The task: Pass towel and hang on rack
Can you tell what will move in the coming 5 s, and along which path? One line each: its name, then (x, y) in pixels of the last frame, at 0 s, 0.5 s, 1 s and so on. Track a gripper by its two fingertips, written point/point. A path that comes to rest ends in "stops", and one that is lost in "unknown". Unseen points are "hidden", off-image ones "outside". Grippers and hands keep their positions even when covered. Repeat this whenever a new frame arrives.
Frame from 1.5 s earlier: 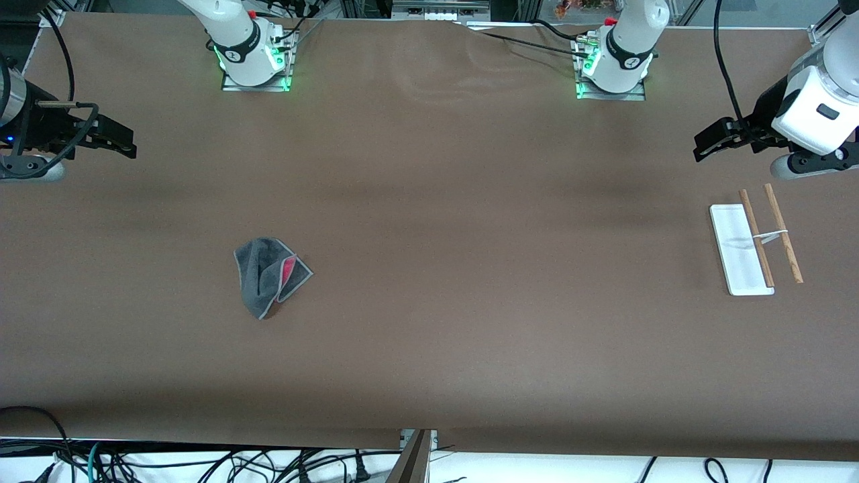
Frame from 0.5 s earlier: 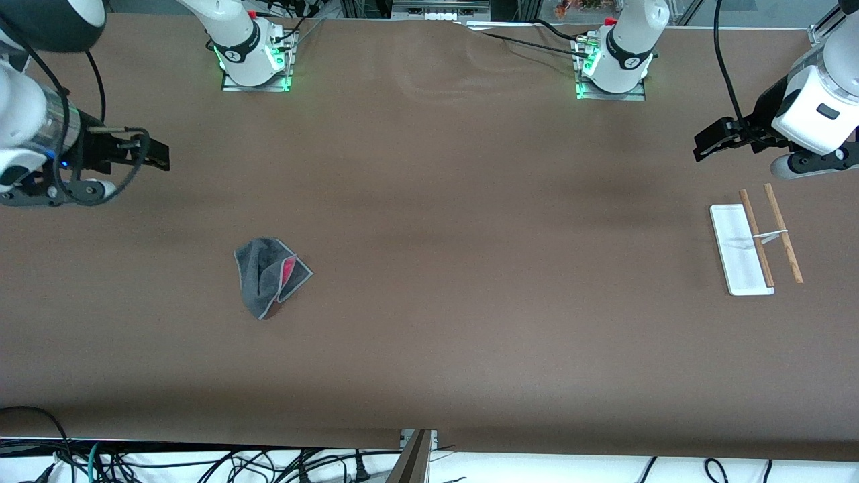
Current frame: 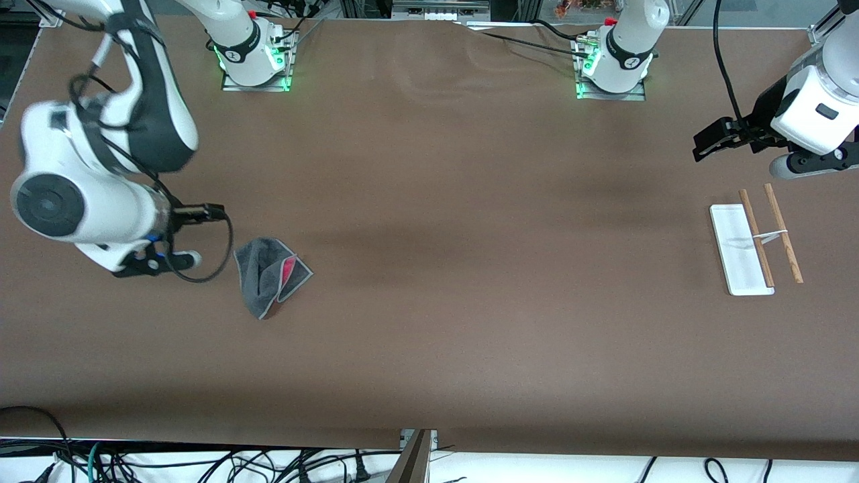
robot's left gripper: (697, 155)/(749, 147) (696, 155)/(748, 147) (695, 155)/(747, 147) (695, 155)/(747, 147) (695, 155)/(747, 147) (694, 154)/(746, 147) (693, 154)/(745, 147) (693, 154)/(745, 147) (688, 151)/(740, 144) (681, 149)/(733, 143) (673, 147)/(725, 142)
robot's right gripper: (167, 220)/(213, 215) (225, 255)/(266, 257) (248, 289)/(287, 291) (246, 290)/(284, 291) (254, 287)/(281, 288) (246, 288)/(280, 289) (243, 287)/(282, 290) (264, 248)/(299, 263) (276, 236)/(299, 265) stops

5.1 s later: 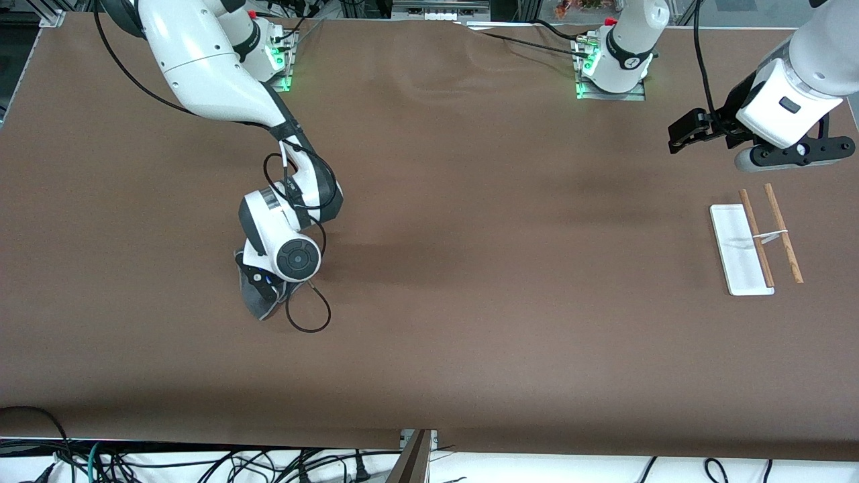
gray and pink towel: (270, 275) (287, 273) (304, 272) (342, 256) (404, 223) (451, 205) (460, 214) (473, 202) (485, 191) (501, 185) (509, 181)
robot's left gripper: (672, 147)/(725, 142) (666, 145)/(719, 142) (660, 143)/(713, 140) (681, 146)/(732, 139) (680, 150)/(731, 143) (687, 153)/(737, 145) (669, 170)/(717, 163) (673, 199)/(714, 206) (639, 219)/(669, 237) (603, 210)/(624, 235) (575, 185)/(593, 219)
robot's right gripper: (276, 242)/(291, 263) (283, 251)/(285, 254) (292, 253)/(292, 254) (354, 231)/(354, 231) (415, 184)/(416, 185) (453, 166)/(453, 167) (476, 156)/(477, 156) (486, 144)/(487, 144) (495, 144)/(496, 144) (520, 132)/(521, 132) (528, 132)/(529, 132)

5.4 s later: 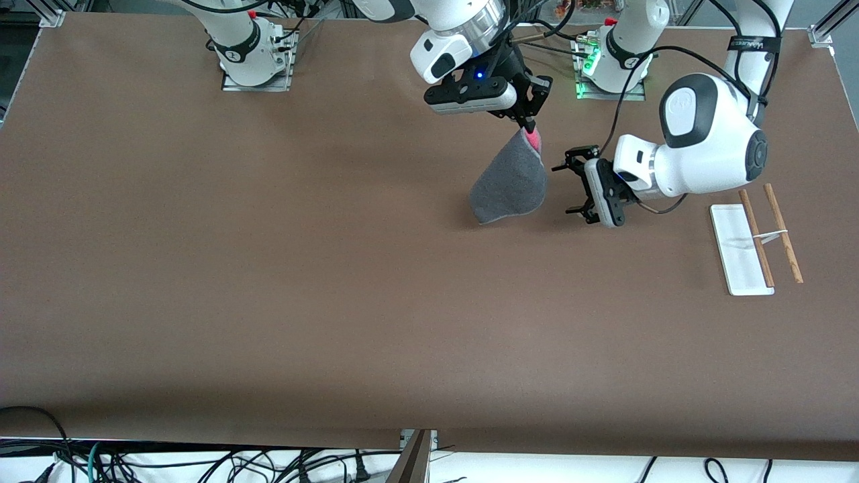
gray and pink towel: (510, 182) (509, 182) (510, 180) (509, 182) (509, 181) (511, 195) (517, 221) (565, 216) (639, 216) (689, 218) (739, 220)
robot's left gripper: (554, 170)/(566, 208) (548, 164)/(555, 204) (534, 163)/(540, 203) (521, 165)/(525, 197) (519, 179)/(520, 183) (521, 181)/(521, 182) (524, 179)/(524, 180) (589, 179)/(589, 180) (681, 186)/(681, 186) (737, 191)/(737, 192) (786, 186)/(786, 187)
robot's right gripper: (529, 130)/(530, 130) (529, 130)/(530, 130) (529, 130)/(530, 130) (530, 130)/(530, 130) (529, 130)/(530, 130) (529, 131)/(530, 131) (509, 135)/(543, 133) (475, 145)/(525, 147) (362, 181)/(412, 184) (191, 191)/(247, 188) (61, 154)/(121, 156)

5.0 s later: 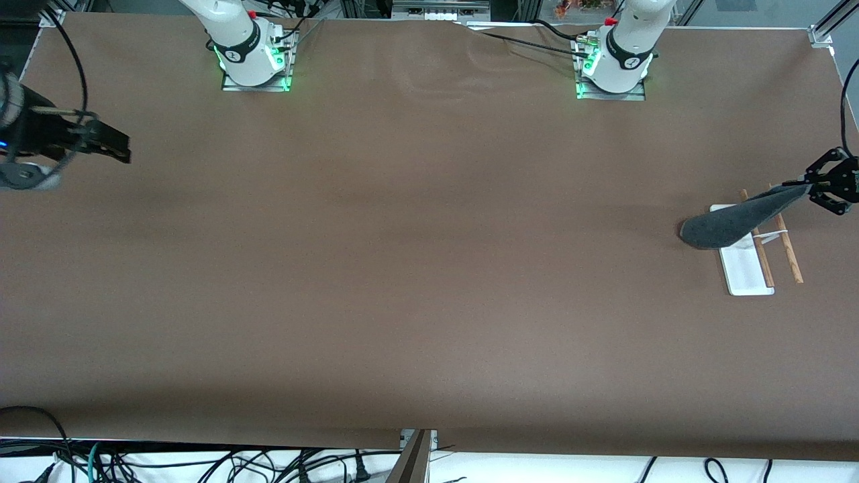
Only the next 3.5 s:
gray and pink towel: (738, 220) (754, 222) (762, 223) stops
robot's left gripper: (785, 186)/(785, 187) (815, 185)/(815, 186) (827, 194)/(827, 195) (833, 202)/(833, 203) (829, 192)/(834, 216) outside outside (797, 135)/(844, 171)
robot's right gripper: (65, 155)/(124, 157) (27, 139)/(87, 141) (36, 139)/(95, 140) (32, 143)/(91, 144) (36, 143)/(94, 143) (40, 144)/(98, 144) stops

